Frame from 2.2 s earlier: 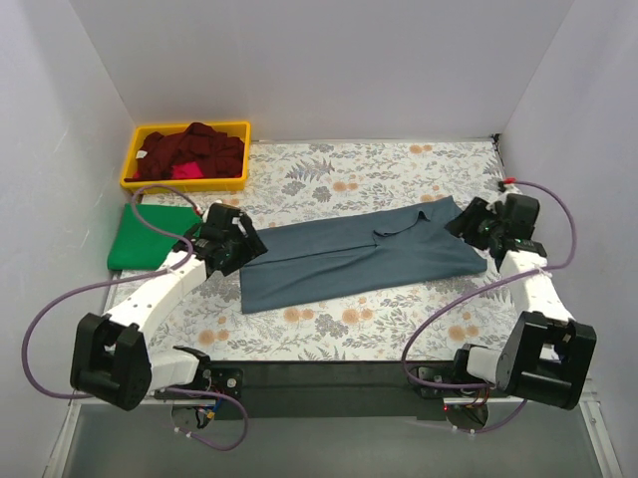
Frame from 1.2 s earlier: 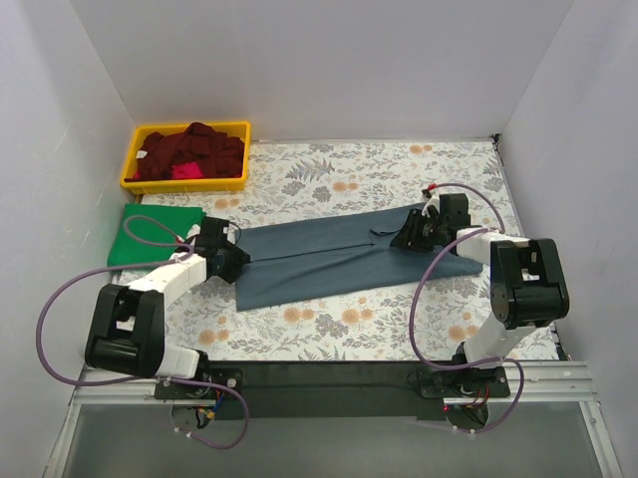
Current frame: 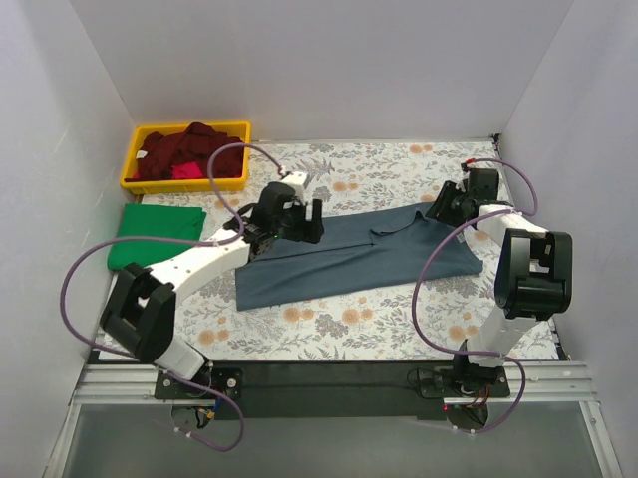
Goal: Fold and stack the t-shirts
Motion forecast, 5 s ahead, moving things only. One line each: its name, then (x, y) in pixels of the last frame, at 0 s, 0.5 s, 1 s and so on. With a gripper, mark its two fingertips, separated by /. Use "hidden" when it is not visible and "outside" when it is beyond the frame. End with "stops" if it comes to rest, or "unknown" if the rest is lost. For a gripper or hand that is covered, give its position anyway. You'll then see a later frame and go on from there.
robot's left gripper: (297, 225)/(324, 231) (369, 228)/(378, 241) (379, 227)/(383, 236) (382, 233)/(384, 238) (383, 234)/(384, 236) (382, 232)/(383, 234) (383, 228)/(384, 230) (383, 234)/(384, 236) (382, 242)/(383, 244) (377, 236)/(387, 249) (389, 231)/(391, 232)
robot's right gripper: (426, 214)/(437, 218) (423, 212)/(432, 217) (423, 213)/(432, 219) (423, 216)/(430, 222) (424, 214)/(428, 217) (435, 209)/(435, 209) (443, 206)/(443, 206) (444, 221)/(444, 221) (444, 227)/(444, 227) (438, 220)/(447, 227) (423, 204)/(429, 210)

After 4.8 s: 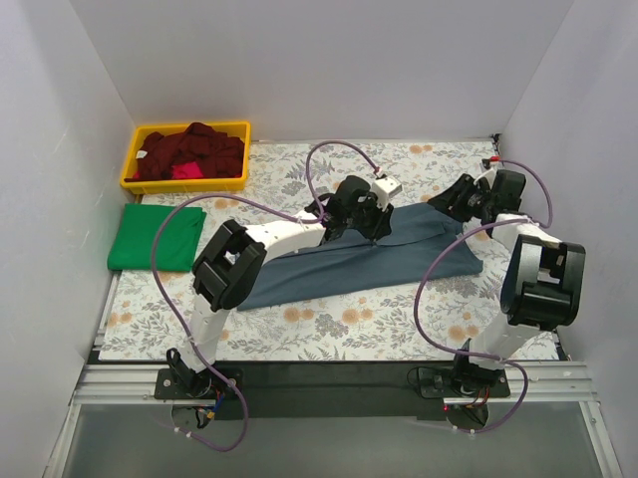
robot's left gripper: (387, 229)/(392, 233) (369, 243)/(371, 243) (355, 221)/(369, 228) (293, 240)/(305, 244) (298, 274)/(309, 273) (328, 316)/(345, 307) (295, 265)/(316, 257) (260, 263)/(281, 259) (253, 263)/(281, 258) (284, 298)/(308, 293) (291, 329)/(315, 326)
robot's right gripper: (428, 200)/(435, 206) (421, 212)/(427, 218) (424, 196)/(434, 202) (406, 246)/(416, 249) (396, 214)/(406, 216) (366, 186)/(375, 186) (376, 195)/(387, 194) (359, 216)/(369, 216) (354, 196)/(366, 195) (380, 259)/(399, 257) (400, 322)/(414, 321)

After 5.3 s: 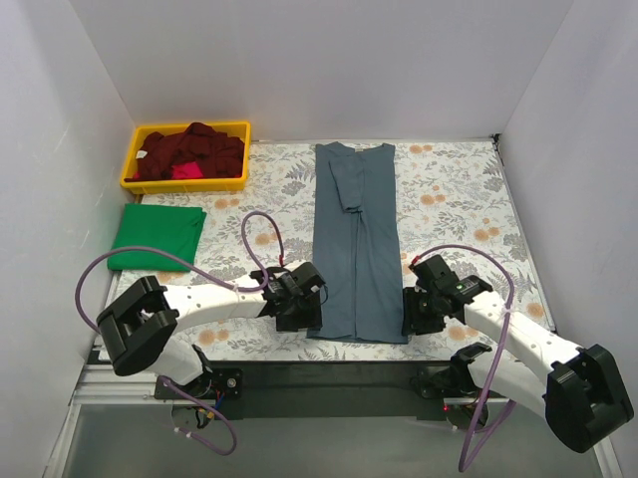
blue-gray t-shirt: (356, 246) (356, 246) (356, 246) (356, 248) (353, 247) (349, 235) (348, 223) stops
robot's left gripper: (297, 329)/(319, 327) (302, 330)/(321, 328) (301, 330)/(317, 330) (308, 333)/(314, 333) (305, 354)/(308, 354) (312, 273)/(315, 273) (305, 241)/(308, 241) (307, 228)/(310, 228) (303, 229)/(312, 229) (301, 224)/(321, 221) (290, 278)/(310, 273)
robot's right gripper: (402, 332)/(415, 332) (401, 336)/(406, 336) (402, 337)/(402, 337) (401, 338)/(401, 338) (401, 346)/(401, 346) (388, 283)/(388, 283) (390, 238)/(390, 238) (391, 230)/(391, 230) (387, 230)/(391, 230) (371, 218)/(379, 217) (383, 265)/(390, 265)

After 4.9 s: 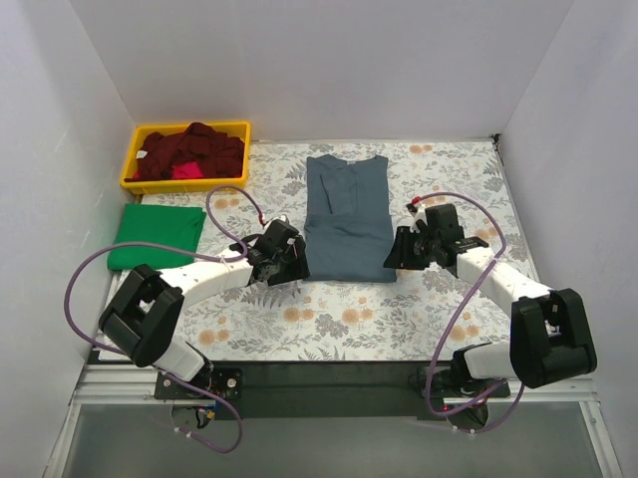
blue-gray t-shirt: (348, 220) (348, 220) (342, 230) (341, 229) (338, 224) (338, 225) (337, 230) (336, 240) (334, 249) stops
robot's left gripper: (289, 278)/(309, 274) (301, 278)/(305, 277) (286, 293)/(296, 288) (310, 231)/(315, 229) (303, 223)/(307, 220) (292, 218)/(305, 210) (296, 273)/(302, 269) (283, 325)/(290, 321) (295, 278)/(298, 276) (292, 257)/(293, 256) (275, 252)/(297, 241)
robot's right gripper: (383, 264)/(392, 264) (389, 276)/(393, 278) (395, 266)/(399, 267) (372, 222)/(375, 223) (378, 223)/(380, 225) (368, 226)/(373, 227) (358, 276)/(363, 278) (370, 297)/(375, 298) (362, 265)/(367, 265) (351, 248)/(355, 249) (361, 239)/(372, 239)

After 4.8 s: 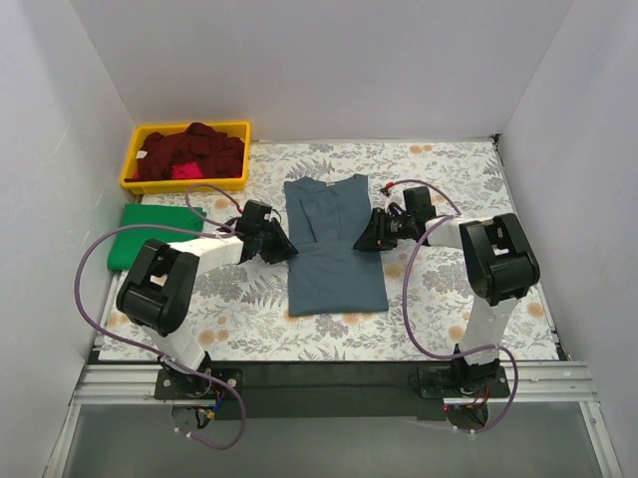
blue-gray t-shirt: (333, 247) (333, 247) (333, 247) (333, 247) (333, 247) (333, 247) (333, 247) (332, 252) (324, 279) (321, 277) (319, 267)
robot's left gripper: (289, 256)/(296, 251) (272, 275)/(300, 266) (262, 317)/(290, 309) (264, 318)/(293, 310) (265, 320)/(294, 312) (278, 315)/(296, 310) (288, 315)/(300, 313) (295, 331)/(297, 331) (288, 355)/(292, 355) (277, 294)/(279, 293) (267, 265)/(269, 264)
robot's right gripper: (354, 245)/(359, 246) (371, 278)/(388, 276) (383, 307)/(396, 306) (380, 308)/(391, 306) (382, 310)/(382, 310) (382, 309)/(382, 309) (382, 309)/(382, 309) (381, 319)/(381, 319) (392, 335)/(392, 335) (382, 274)/(382, 274) (362, 237)/(362, 237)

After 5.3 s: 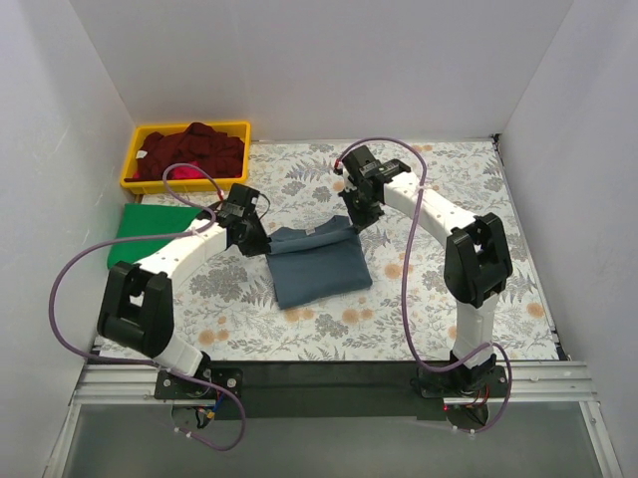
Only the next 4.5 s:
robot's left gripper: (266, 251)/(268, 250) (266, 251)/(268, 250) (263, 247)/(266, 245) (247, 241)/(269, 227) (282, 246)/(289, 242) (268, 235)/(271, 230) (259, 224)/(270, 211) (290, 265)/(292, 263) (266, 283)/(269, 279) (232, 248)/(254, 233)
robot's right gripper: (357, 230)/(357, 230) (354, 230)/(354, 230) (352, 229)/(352, 229) (348, 219)/(357, 216) (330, 224)/(335, 220) (335, 214)/(339, 215) (343, 200)/(347, 201) (332, 257)/(334, 257) (346, 269)/(347, 269) (296, 273)/(298, 272)

